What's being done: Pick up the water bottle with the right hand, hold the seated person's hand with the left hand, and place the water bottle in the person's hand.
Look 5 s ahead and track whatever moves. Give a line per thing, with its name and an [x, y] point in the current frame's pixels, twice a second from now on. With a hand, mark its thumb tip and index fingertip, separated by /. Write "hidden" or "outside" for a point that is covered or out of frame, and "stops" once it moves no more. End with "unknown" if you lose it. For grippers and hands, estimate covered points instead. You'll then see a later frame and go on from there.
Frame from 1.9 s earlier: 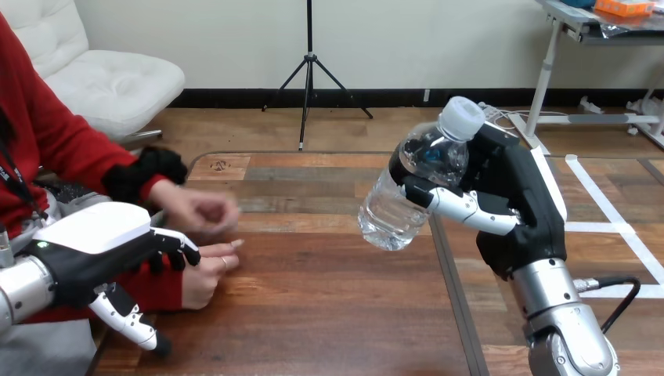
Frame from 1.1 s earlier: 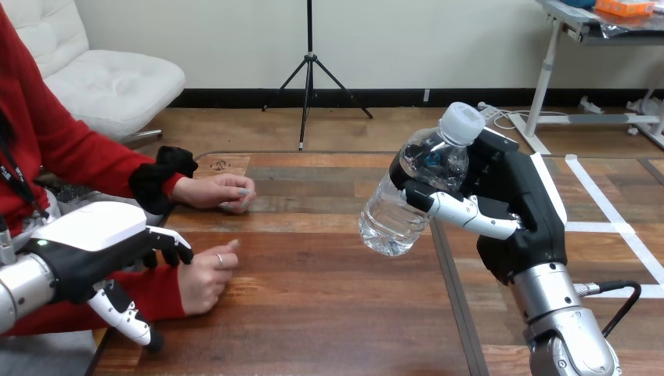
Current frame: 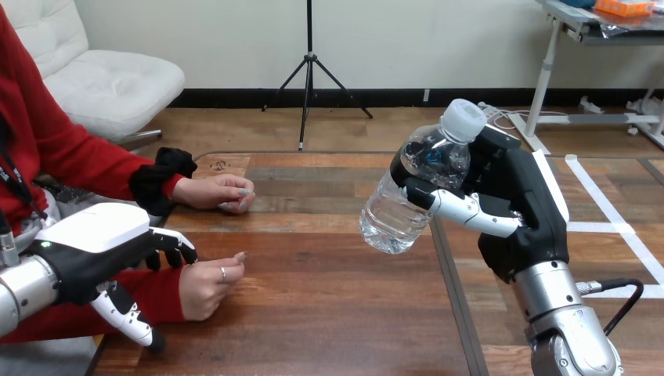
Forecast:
clear water bottle: [420, 180] [420, 180] [421, 181] [421, 181] [421, 182] [422, 186] [424, 189] [424, 189] [425, 188] [427, 187] [431, 188]
left robot hand: [160, 346]/[193, 261] [163, 337]/[193, 248] [161, 318]/[184, 224] [156, 314]/[176, 218] [155, 325]/[171, 228] [162, 334]/[177, 239] [170, 342]/[183, 249] [179, 339]/[191, 250] [181, 333]/[194, 246] [184, 329]/[199, 244] [183, 327]/[196, 243]
right robot hand: [405, 190]/[394, 169] [405, 190]/[394, 169] [406, 190]/[395, 170] [406, 190]/[395, 170] [406, 191]/[395, 170] [407, 195]/[397, 175] [409, 198]/[399, 179] [410, 198]/[399, 179] [411, 198]/[400, 178] stops
human hand (with ring) on the left: [245, 256]/[240, 274] [244, 256]/[239, 275] [244, 258]/[239, 277] [245, 257]/[239, 277] [245, 257]/[239, 277] [246, 258]/[240, 278] [247, 259]/[241, 279] [248, 260]/[242, 280] [251, 262]/[244, 281] [261, 270]/[252, 287] [270, 271]/[257, 289]

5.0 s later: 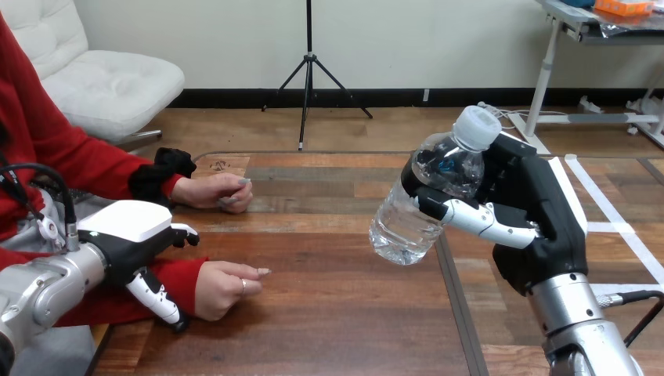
clear water bottle: [431, 188] [435, 185] [437, 182] [437, 181] [440, 171] [440, 167] [439, 168] [438, 168] [437, 170] [431, 176] [420, 186]
left robot hand: [183, 327]/[196, 243] [184, 327]/[196, 243] [182, 328]/[196, 245] [181, 328]/[193, 250] [177, 325]/[190, 256] [176, 323]/[192, 253] [172, 320]/[192, 251] [170, 318]/[192, 248] [171, 317]/[192, 247] [174, 317]/[193, 249] [180, 316]/[194, 253]
right robot hand: [416, 198]/[405, 178] [418, 194]/[407, 173] [420, 192]/[409, 170] [421, 191]/[409, 169] [424, 181]/[411, 160] [423, 178]/[410, 156] [423, 179]/[410, 156] [423, 180]/[409, 157] [421, 181]/[408, 158] [416, 187]/[403, 164] [406, 196]/[393, 175]
human hand (with ring) on the left: [270, 271]/[257, 289] [268, 266]/[256, 285] [272, 267]/[258, 285] [273, 266]/[260, 284] [273, 266]/[260, 284] [277, 269]/[264, 285] [284, 272]/[270, 287] [290, 272]/[276, 286] [293, 269]/[278, 283] [294, 265]/[279, 281] [294, 262]/[281, 278]

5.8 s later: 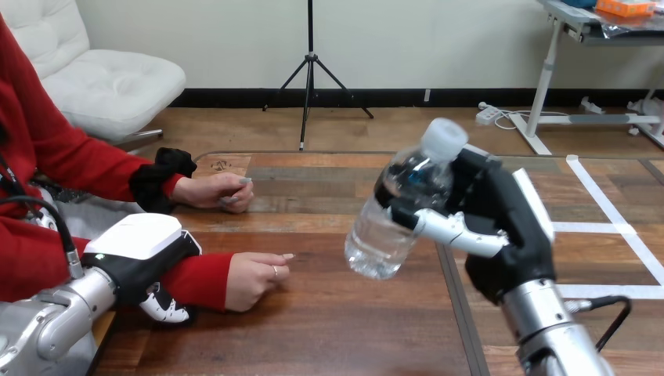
clear water bottle: [402, 203] [391, 217] [380, 232] [367, 240] [360, 250] [356, 259] [352, 272] [345, 277] [339, 277] [333, 269] [329, 251]
left robot hand: [191, 315]/[197, 260] [196, 323]/[204, 263] [201, 331]/[210, 267] [207, 337]/[217, 269] [213, 336]/[221, 265] [219, 336]/[225, 264] [222, 338]/[228, 264] [226, 336]/[231, 261] [230, 328]/[236, 254] [234, 322]/[239, 246] [240, 315]/[244, 238]
right robot hand: [389, 212]/[378, 192] [378, 224]/[368, 206] [366, 236]/[358, 220] [354, 243]/[345, 228] [345, 253]/[338, 239] [341, 262]/[335, 248] [338, 273]/[332, 260] [330, 278]/[324, 265] [320, 278]/[315, 264] [311, 273]/[307, 257] [303, 257]/[301, 241]
human hand (with ring) on the left: [294, 256]/[285, 274] [301, 263]/[298, 283] [309, 270]/[310, 291] [313, 273]/[327, 312] [315, 261]/[334, 320] [320, 258]/[341, 315] [323, 261]/[349, 316] [324, 274]/[362, 323] [320, 279]/[355, 320] [315, 273]/[351, 311] [309, 253]/[353, 292]

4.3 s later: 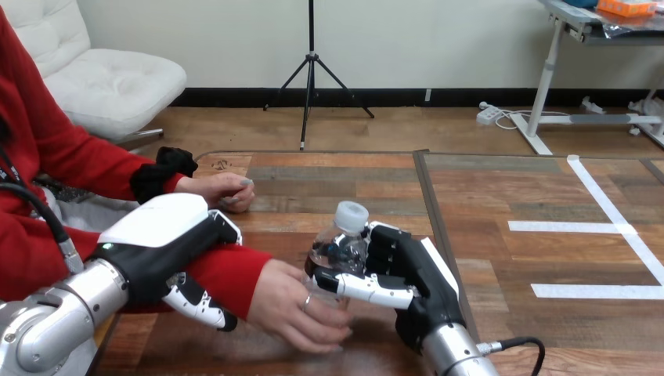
clear water bottle: [335, 276] [331, 258] [326, 240] [325, 235] [325, 232] [329, 229] [341, 224] [352, 228] [363, 232] [371, 239] [369, 247]
left robot hand: [232, 324]/[239, 249] [237, 318]/[241, 242] [245, 311]/[249, 232] [248, 310]/[252, 230] [249, 310]/[253, 229] [251, 310]/[256, 228] [255, 311]/[262, 221] [267, 315]/[267, 206] [279, 318]/[272, 190] [295, 315]/[283, 180] [315, 305]/[295, 165]
right robot hand: [314, 278]/[309, 264] [306, 264]/[304, 247] [300, 248]/[299, 232] [298, 244]/[298, 227] [298, 243]/[298, 225] [301, 238]/[304, 220] [312, 220]/[324, 202] [329, 209]/[338, 181] [346, 198]/[352, 161] [366, 190]/[368, 149] [382, 191]/[378, 149]
human hand (with ring) on the left: [317, 281]/[351, 319] [311, 260]/[353, 298] [306, 243]/[353, 283] [305, 238]/[353, 278] [305, 236]/[353, 277] [309, 234]/[358, 272] [321, 230]/[370, 267] [332, 232]/[381, 271] [343, 234]/[392, 276] [351, 239]/[400, 280] [349, 246]/[397, 286]

